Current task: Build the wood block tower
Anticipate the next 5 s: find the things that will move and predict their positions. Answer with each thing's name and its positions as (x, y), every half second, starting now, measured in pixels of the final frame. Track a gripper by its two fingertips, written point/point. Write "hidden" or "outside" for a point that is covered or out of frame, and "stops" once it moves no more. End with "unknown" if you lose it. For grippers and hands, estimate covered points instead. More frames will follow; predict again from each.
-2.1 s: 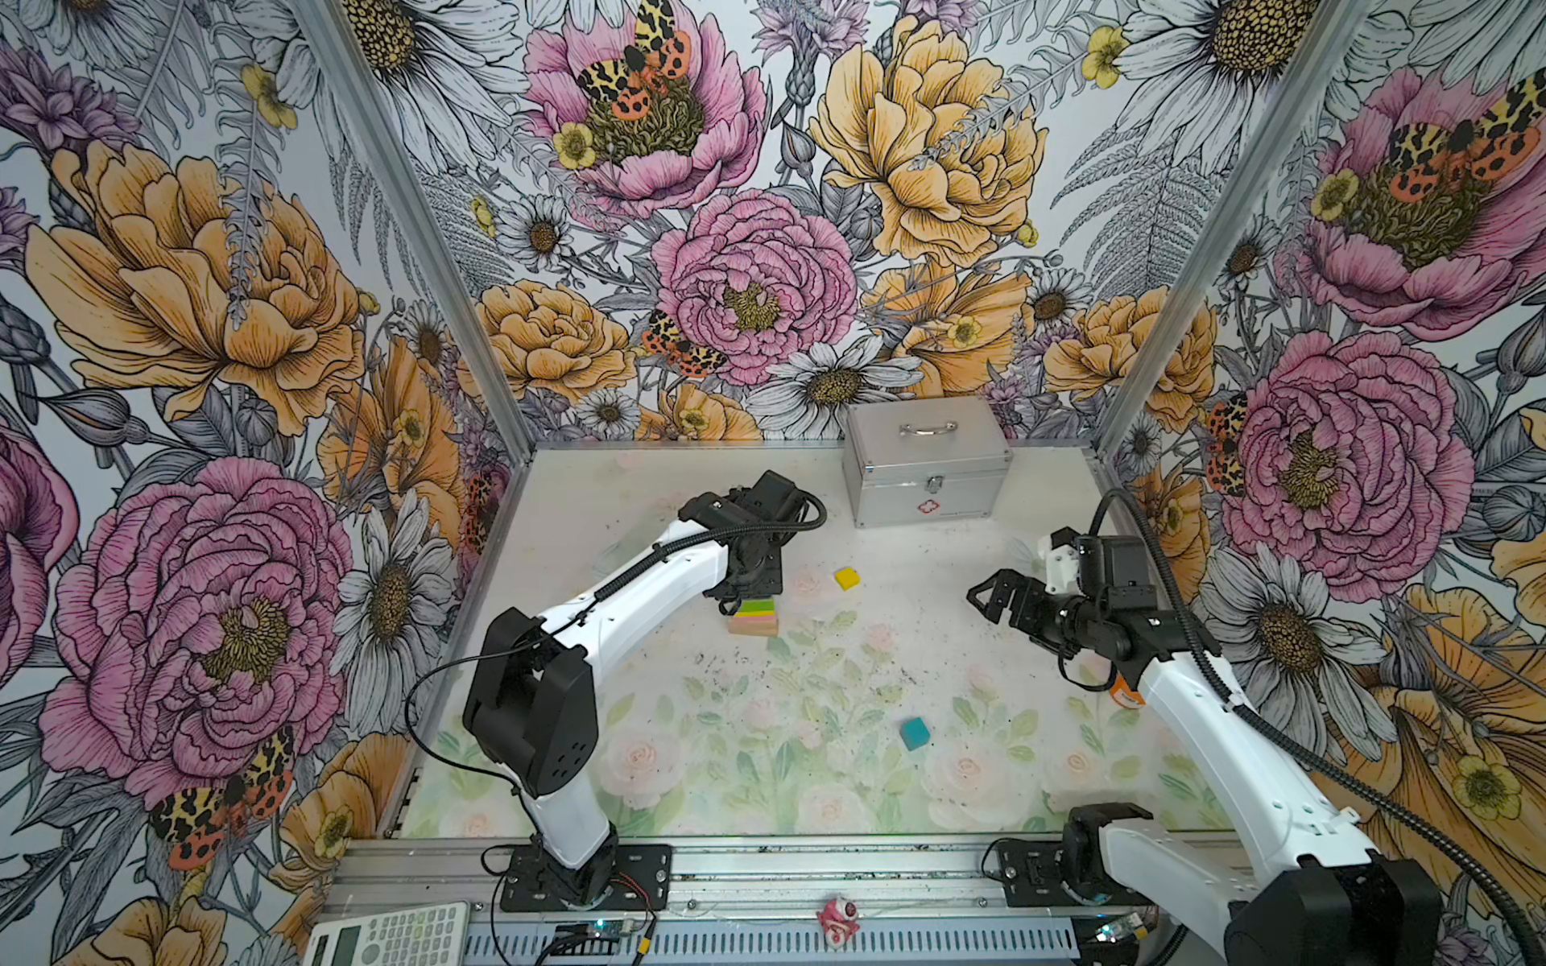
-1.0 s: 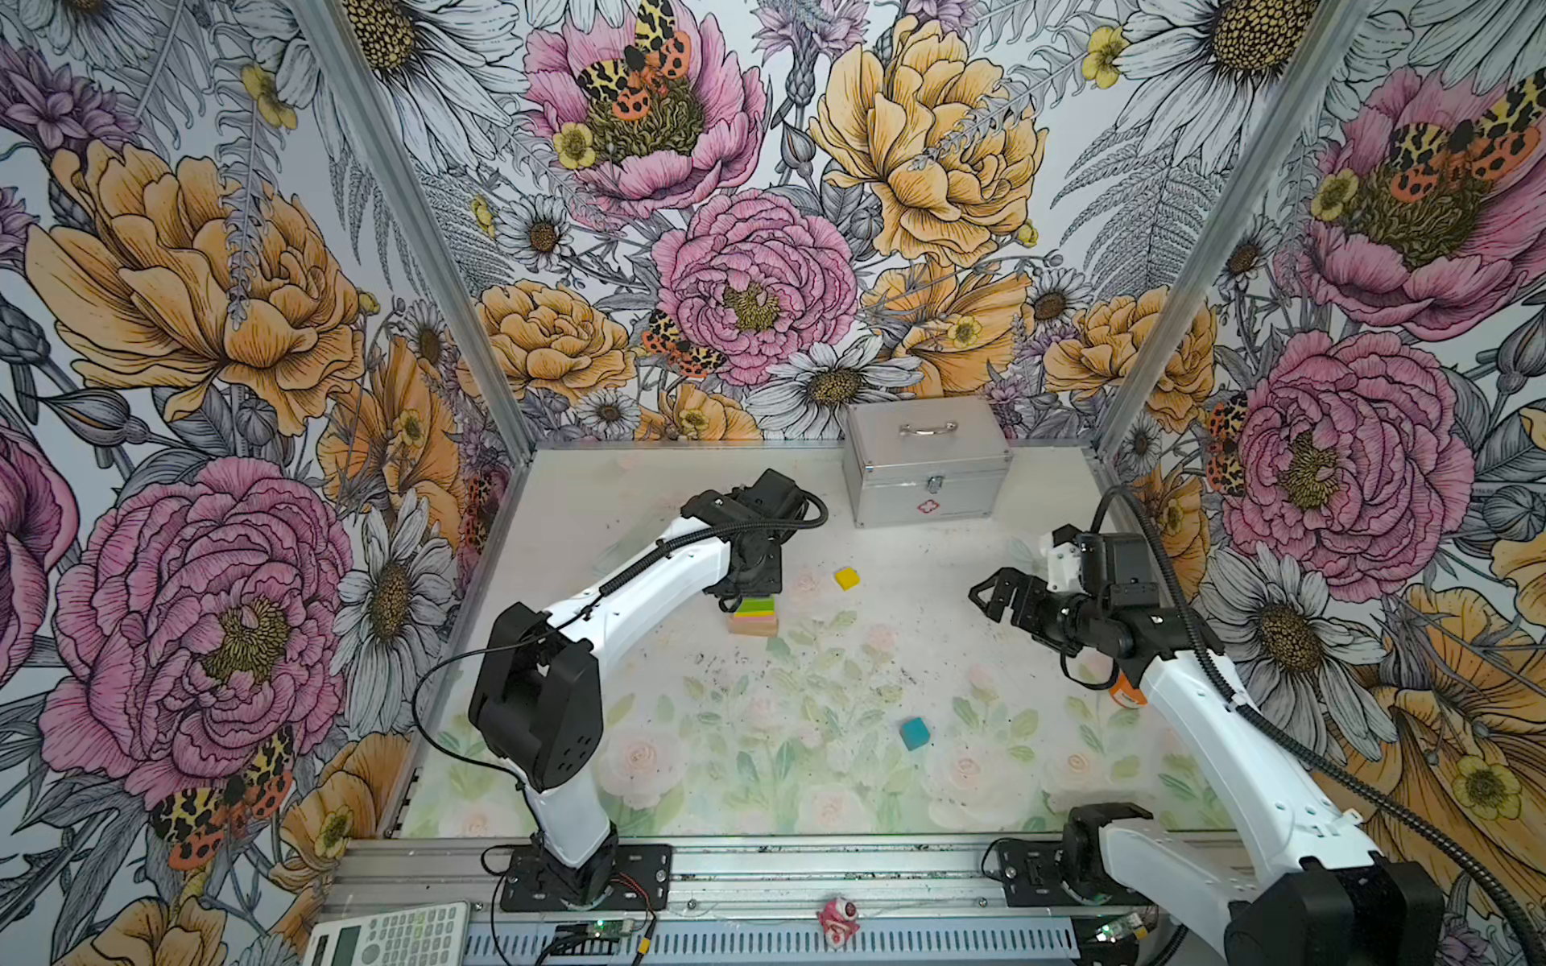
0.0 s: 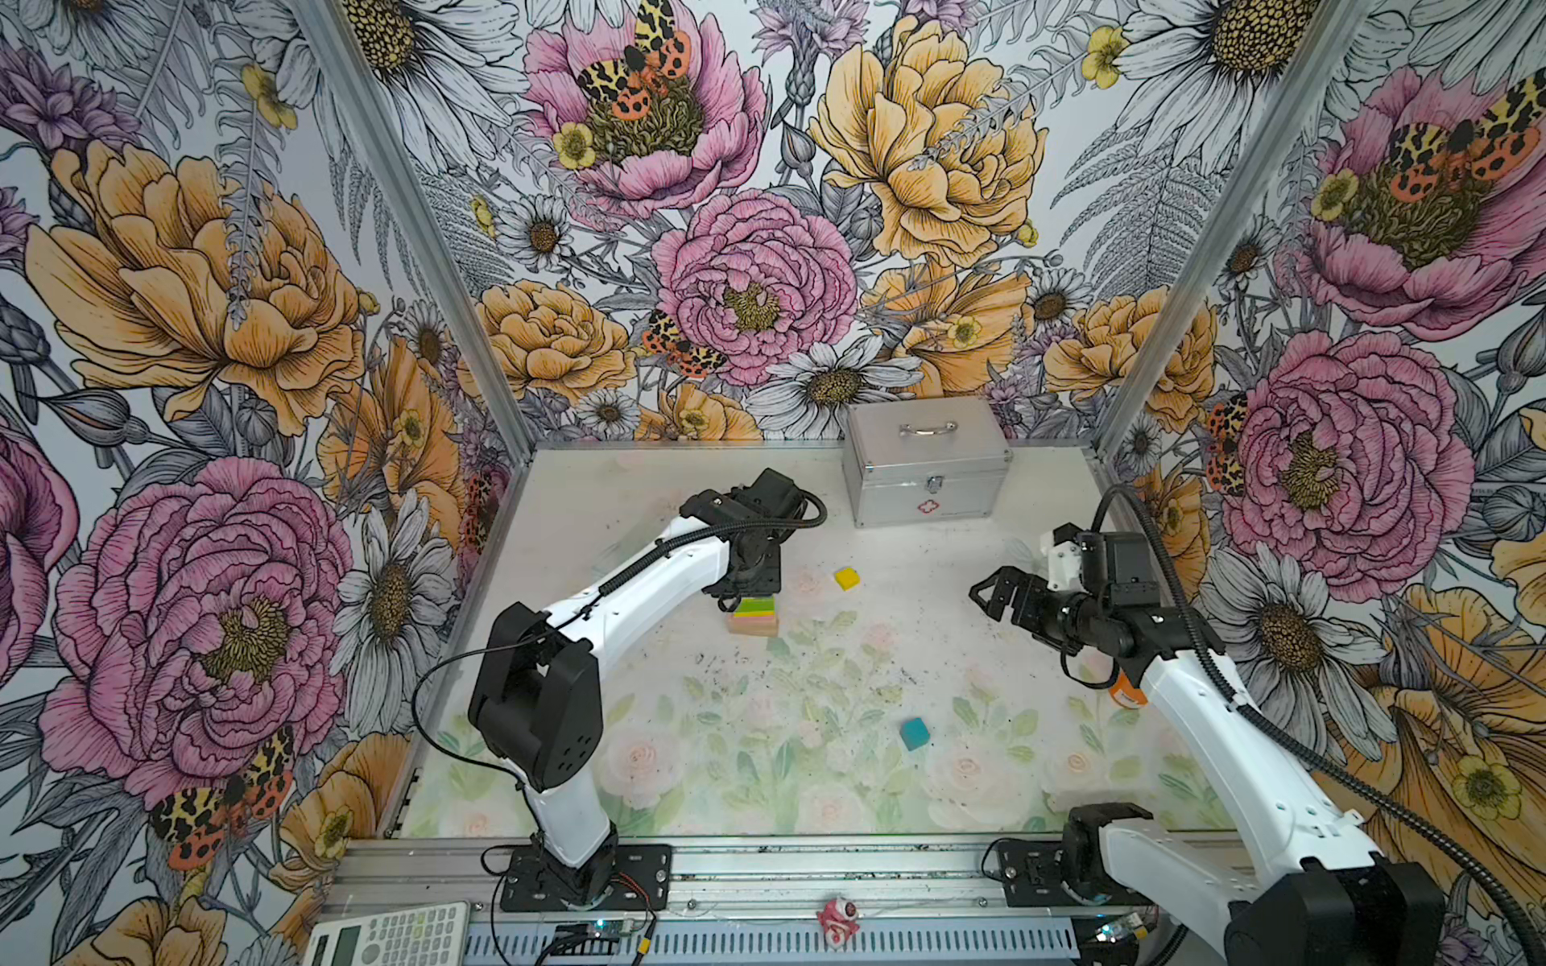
left gripper: (732, 584)/(758, 584) (730, 580)/(763, 580) (720, 597)/(754, 601) (713, 638)/(722, 667) (708, 645)/(715, 674) stops
right gripper: (971, 592)/(993, 618) (971, 594)/(993, 621) (940, 640)/(961, 667) (920, 703)/(925, 744) (916, 715)/(930, 758) (906, 722)/(923, 763) (896, 714)/(914, 752) stops

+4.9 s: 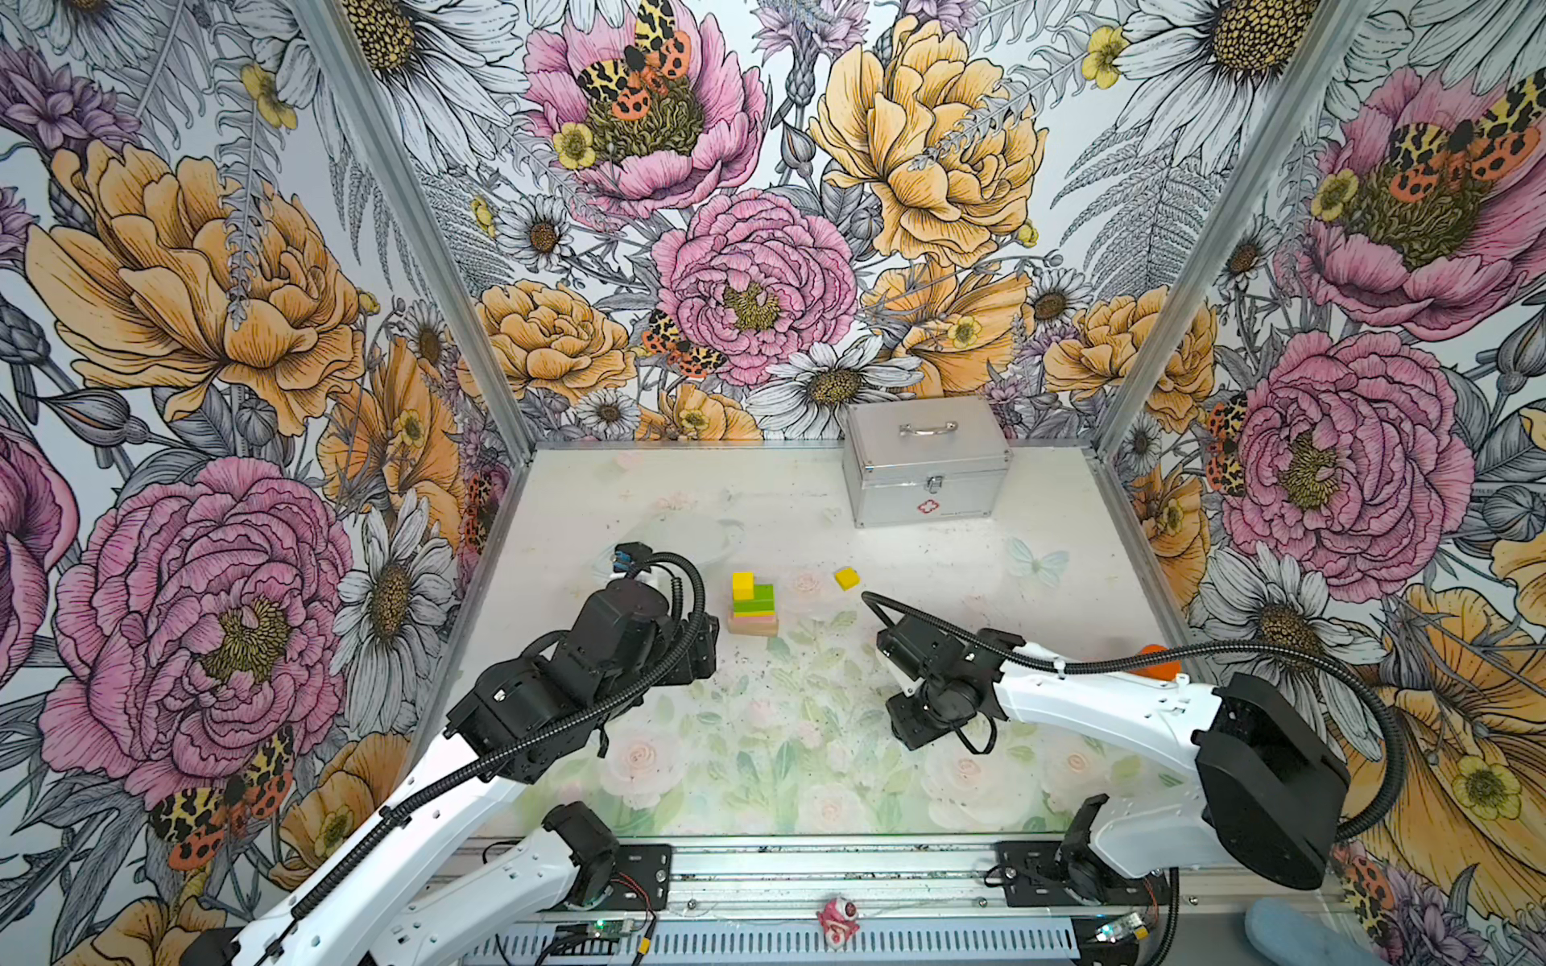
left gripper: (713, 638)/(710, 671) (713, 633)/(708, 671) (711, 631)/(704, 671) (702, 630)/(695, 677) (692, 623)/(689, 669) (665, 602)/(670, 641) (660, 596)/(664, 635) (662, 594)/(665, 632) stops
right gripper: (894, 712)/(916, 746) (891, 715)/(911, 746) (883, 701)/(901, 730) (837, 642)/(856, 665) (796, 598)/(817, 617) (790, 575)/(808, 593) (779, 568)/(794, 588) (775, 572)/(789, 592) (773, 572)/(786, 594) stops

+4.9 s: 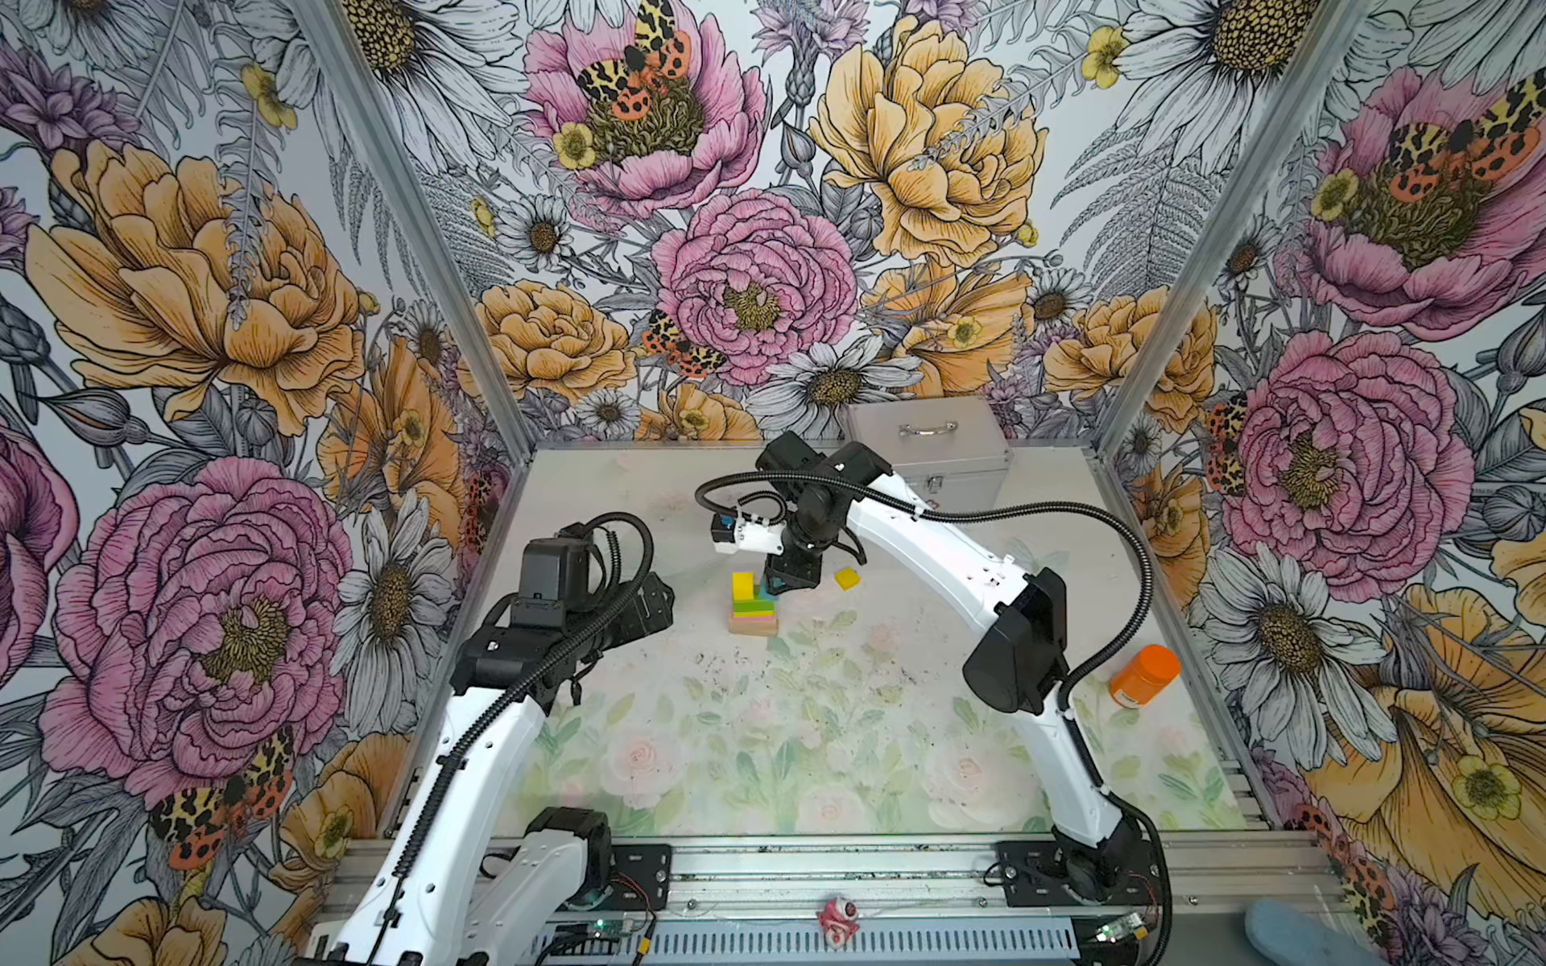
right gripper: (766, 572)/(775, 594) (766, 574)/(773, 596) (764, 573)/(771, 595) (763, 572)/(771, 594) (762, 572)/(771, 594) (761, 572)/(770, 594) (761, 572)/(769, 594) (761, 572)/(768, 594) (759, 572)/(768, 597) (762, 568)/(773, 593) (791, 546)/(810, 571)

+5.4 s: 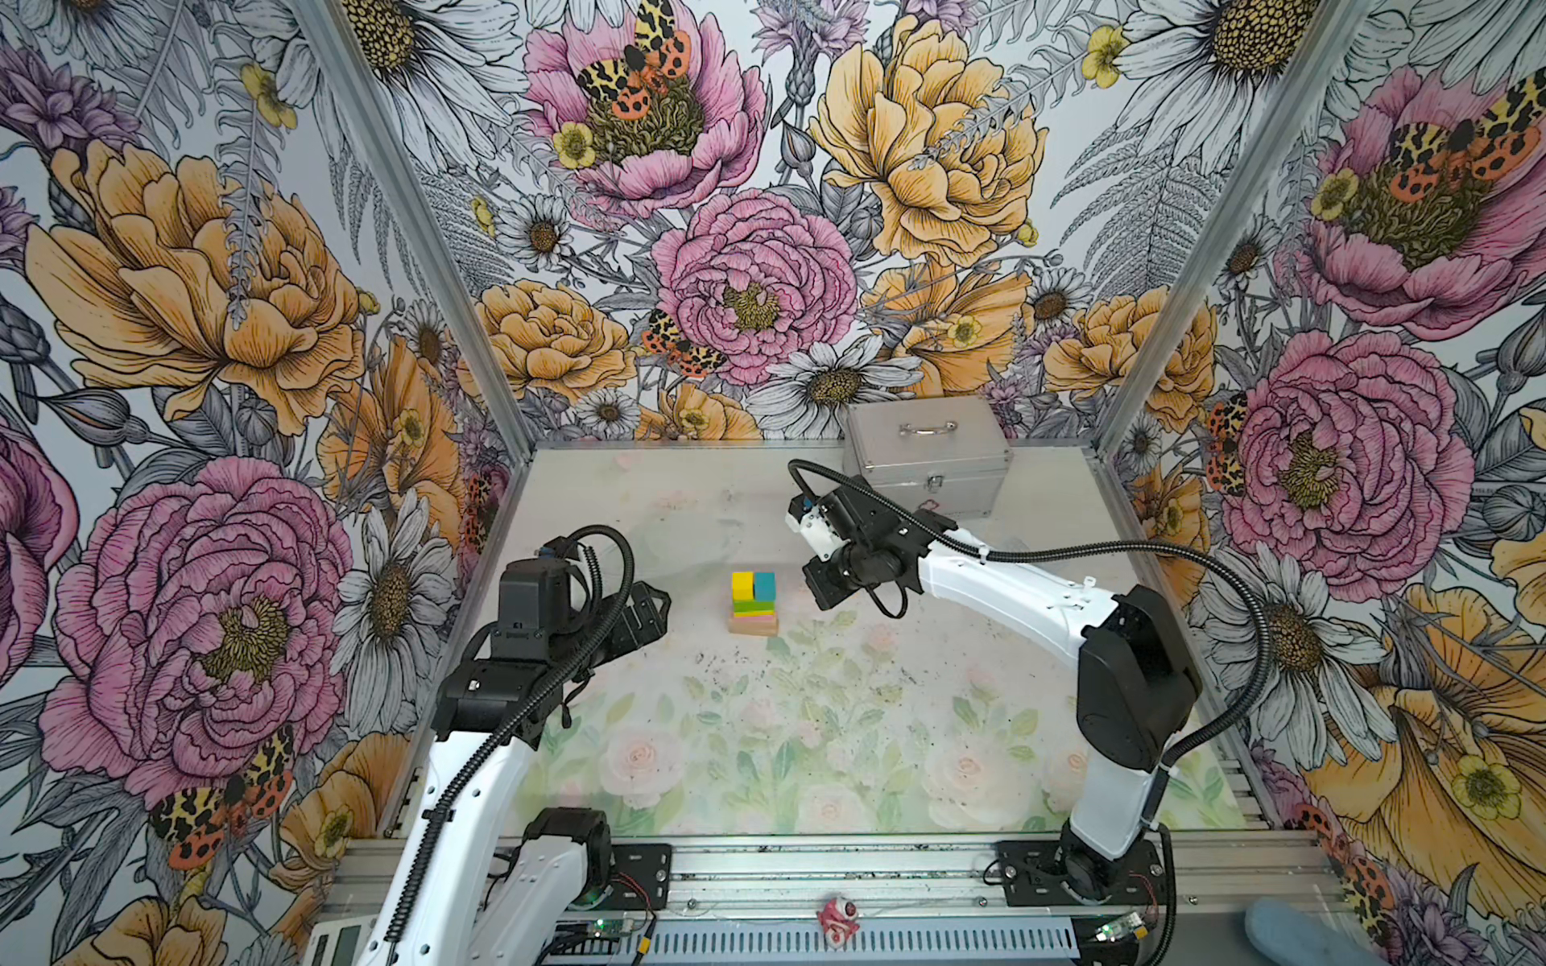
left gripper: (667, 594)/(664, 633) (668, 593)/(666, 630) (669, 589)/(667, 625) (669, 589)/(667, 625) (669, 589)/(667, 625) (691, 593)/(686, 631) (722, 600)/(716, 638) (786, 583)/(801, 605) (837, 571)/(868, 581) (833, 575)/(862, 588) (832, 575)/(858, 590)
right gripper: (807, 575)/(824, 609) (794, 568)/(811, 599) (785, 565)/(802, 594) (780, 577)/(800, 604) (773, 584)/(795, 611) (812, 560)/(828, 590) (846, 545)/(858, 579) (925, 575)/(931, 608) (989, 599)/(992, 631) (994, 601)/(1002, 632) (1001, 603)/(1011, 636)

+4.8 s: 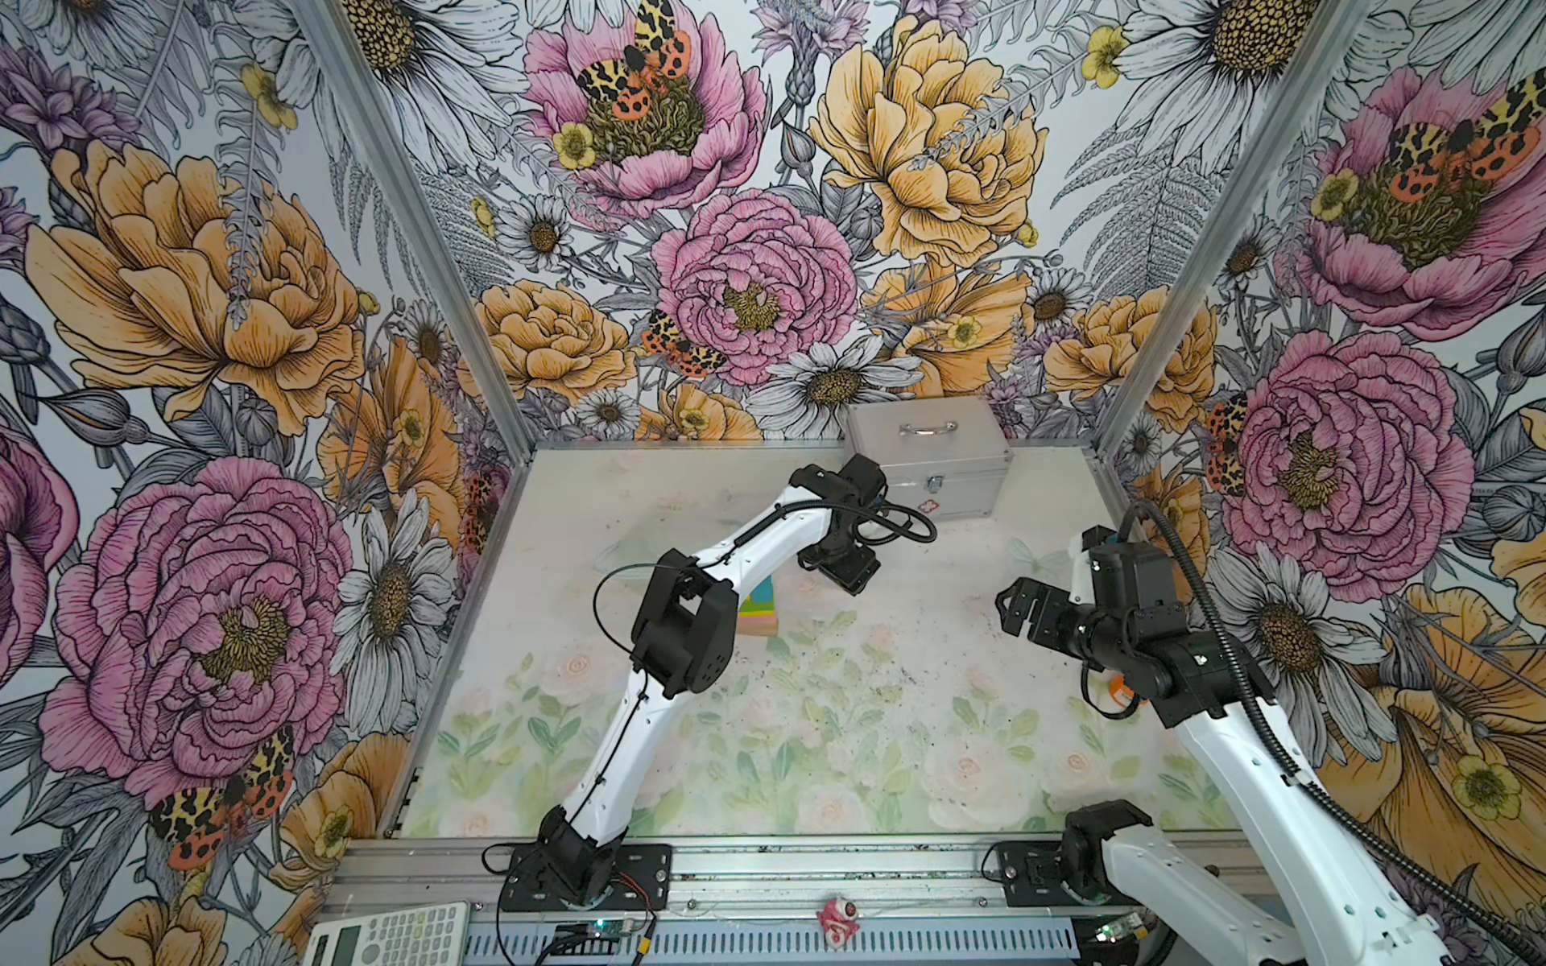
right gripper: (998, 601)/(1007, 633) (1005, 606)/(1017, 640) (1017, 616)/(1031, 654) stops

